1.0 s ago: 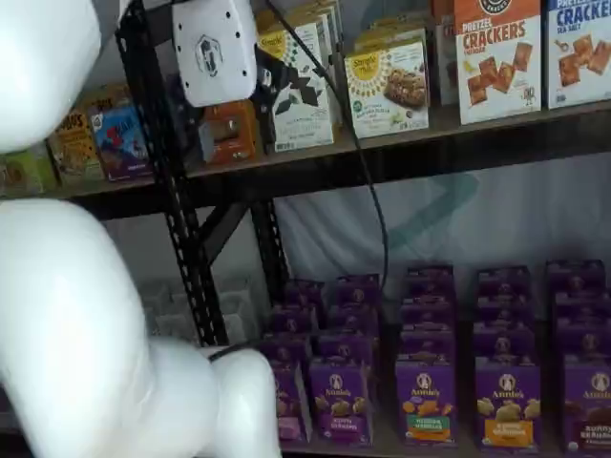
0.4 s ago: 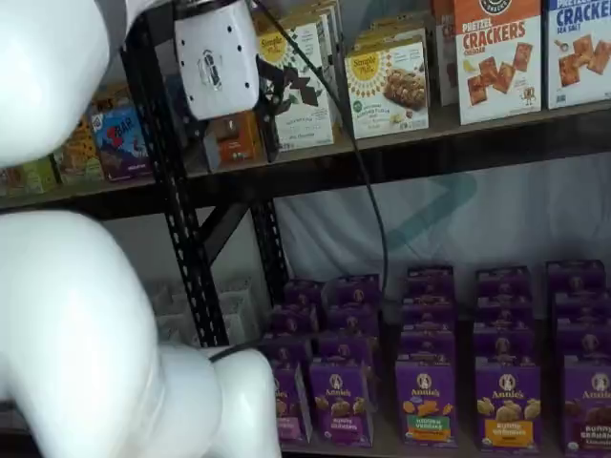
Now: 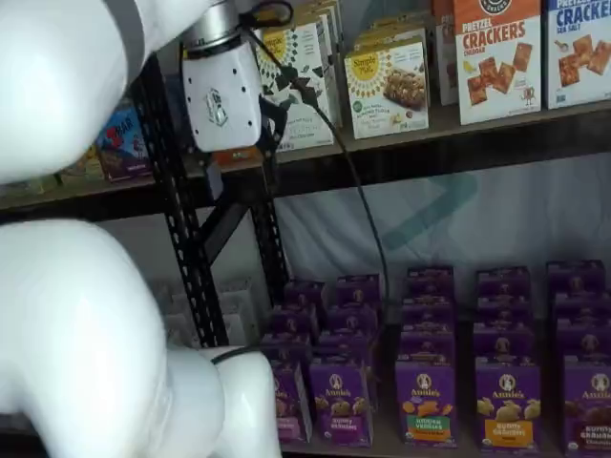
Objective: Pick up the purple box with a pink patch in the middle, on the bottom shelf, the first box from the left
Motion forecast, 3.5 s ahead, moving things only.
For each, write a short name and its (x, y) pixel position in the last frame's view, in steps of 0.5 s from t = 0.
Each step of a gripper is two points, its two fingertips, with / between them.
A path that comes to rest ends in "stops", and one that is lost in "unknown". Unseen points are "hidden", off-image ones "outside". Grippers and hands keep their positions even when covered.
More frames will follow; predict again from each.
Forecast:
white gripper with black fingers: (216, 198)/(272, 191) (226, 250)/(283, 244) (238, 316)/(287, 316) (245, 345)/(294, 345) (245, 370)/(291, 369) (245, 395)/(289, 392) (247, 408)/(289, 405) (251, 403)/(292, 401)

